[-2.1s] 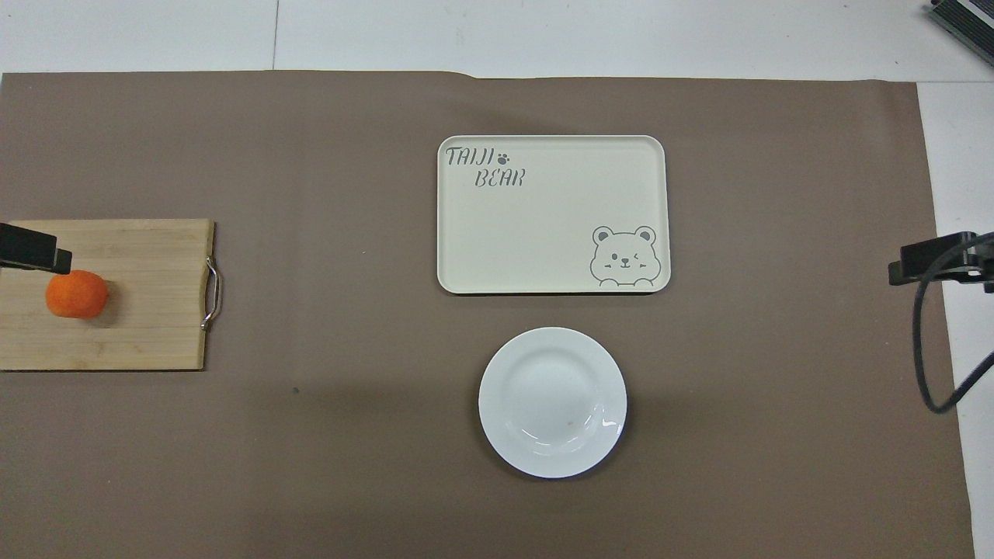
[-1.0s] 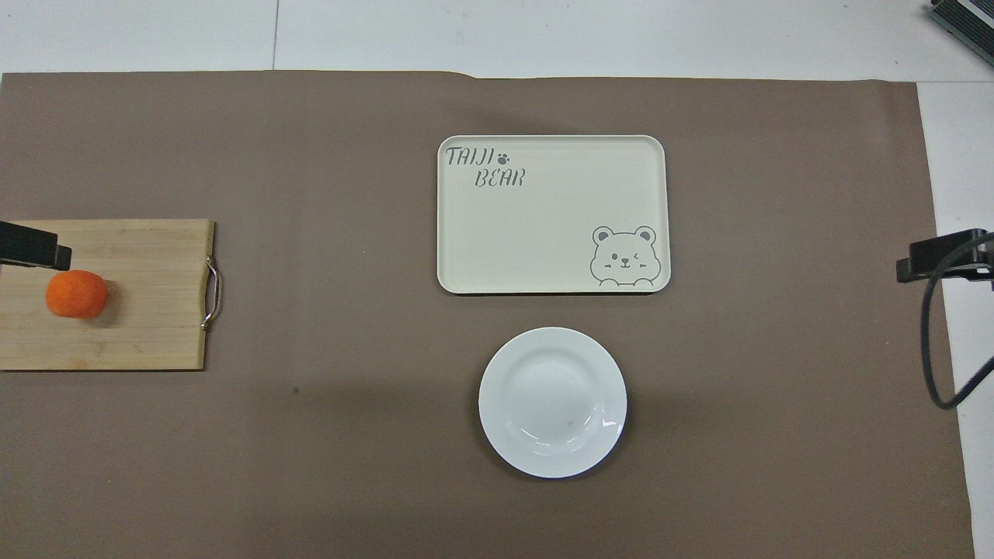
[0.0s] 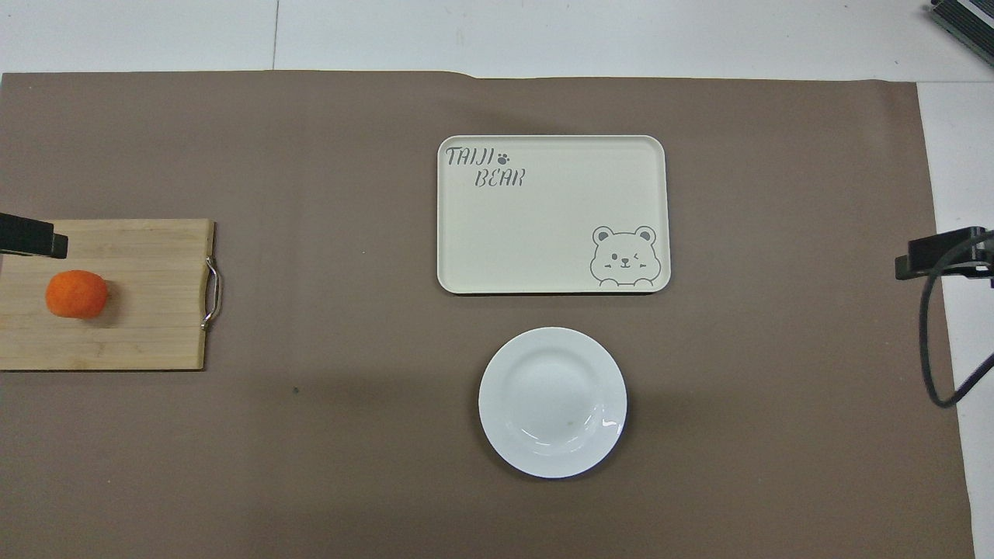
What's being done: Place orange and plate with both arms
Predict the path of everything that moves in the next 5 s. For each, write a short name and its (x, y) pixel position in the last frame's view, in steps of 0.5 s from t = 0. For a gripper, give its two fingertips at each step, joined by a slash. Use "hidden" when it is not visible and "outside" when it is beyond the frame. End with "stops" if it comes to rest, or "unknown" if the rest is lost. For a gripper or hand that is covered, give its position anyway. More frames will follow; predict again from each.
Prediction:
orange: (76, 295) (76, 295) (76, 295) (76, 295) (76, 295) (76, 295) (76, 295) (76, 295) (77, 287) (118, 259) (263, 251)
robot's left gripper: (58, 249)/outside (45, 249)/outside (39, 252)/outside (6, 256)/outside (44, 269)/outside (57, 296)/outside (74, 292)/(17, 274) (86, 298)/(31, 282) (94, 297)/(49, 287) (117, 263)/(71, 248) (280, 250)/(237, 231)

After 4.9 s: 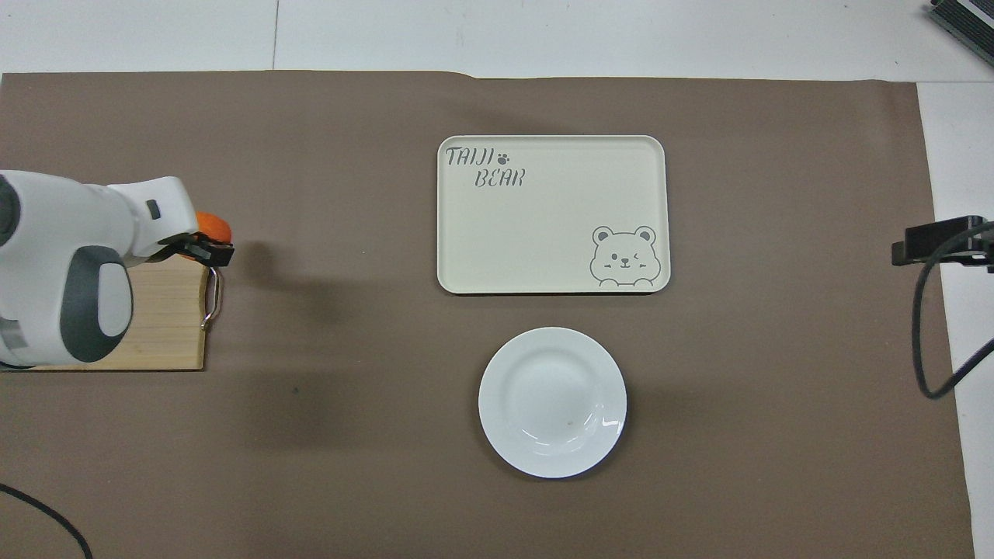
orange: (203, 236) (396, 288) (512, 358) (551, 385) hidden (568, 375) stops
robot's left gripper: (221, 248)/(178, 228) (406, 282)/(363, 265) (520, 350)/(475, 333) (576, 398)/(531, 380) (589, 397)/(532, 378) (517, 354)/(455, 340) (318, 280)/(252, 267) (197, 249)/(121, 239) (86, 246)/outside (72, 247)/outside (78, 268)/outside
robot's right gripper: (991, 262)/(901, 255) (991, 261)/(901, 254) (989, 262)/(900, 255) (988, 264)/(899, 256) (987, 264)/(899, 257) (982, 267)/(894, 260) (905, 294)/(832, 298) (768, 318)/(712, 327) (695, 348)/(652, 358) (656, 378)/(616, 385) (635, 394)/(597, 402)

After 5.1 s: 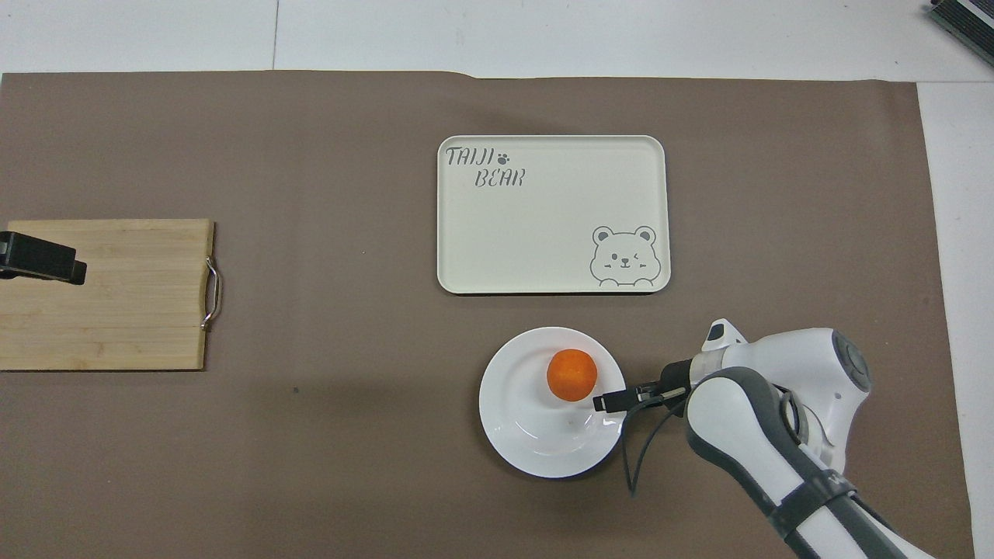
orange: (572, 374) (572, 374) (558, 376) (507, 386) (514, 396) (520, 328) (523, 233) (522, 198) (522, 206) (522, 222) (525, 225)
white plate: (553, 402) (553, 402) (550, 401) (545, 396) (538, 366) (548, 300) (548, 208) (548, 176) (547, 187) (545, 203) (545, 205)
robot's right gripper: (636, 396)/(598, 403) (623, 400)/(602, 404) (611, 397)/(605, 398) (603, 389)/(600, 389) (601, 363)/(598, 363) (612, 303)/(610, 302) (611, 221)/(609, 219) (605, 192)/(602, 189) (602, 201)/(600, 199) (601, 218)/(598, 216) (612, 223)/(596, 214)

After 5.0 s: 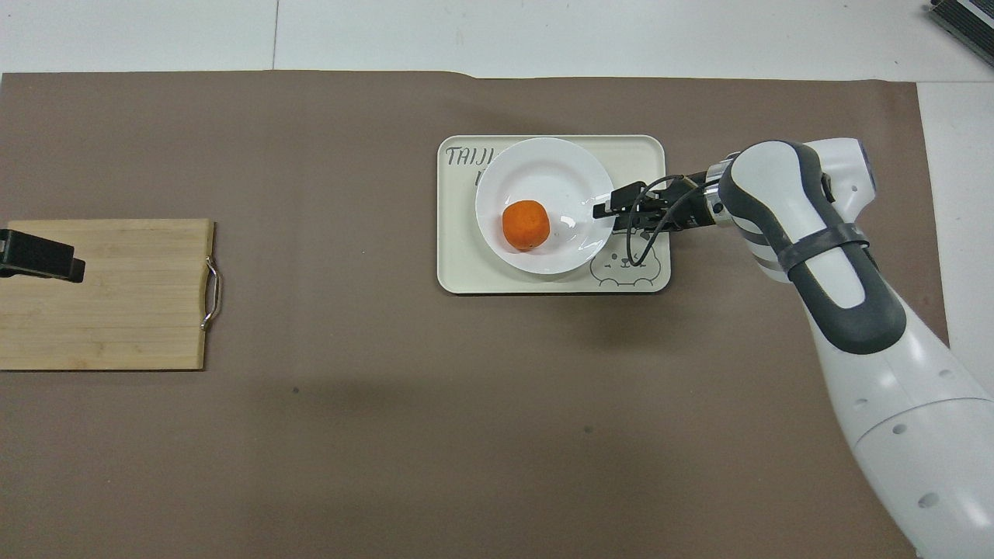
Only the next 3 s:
robot's right gripper: (612, 223)/(596, 214) (678, 199)/(635, 184) (783, 205)/(724, 198) (890, 240)/(821, 231) (958, 248)/(880, 238) outside/(925, 261) outside/(910, 264)

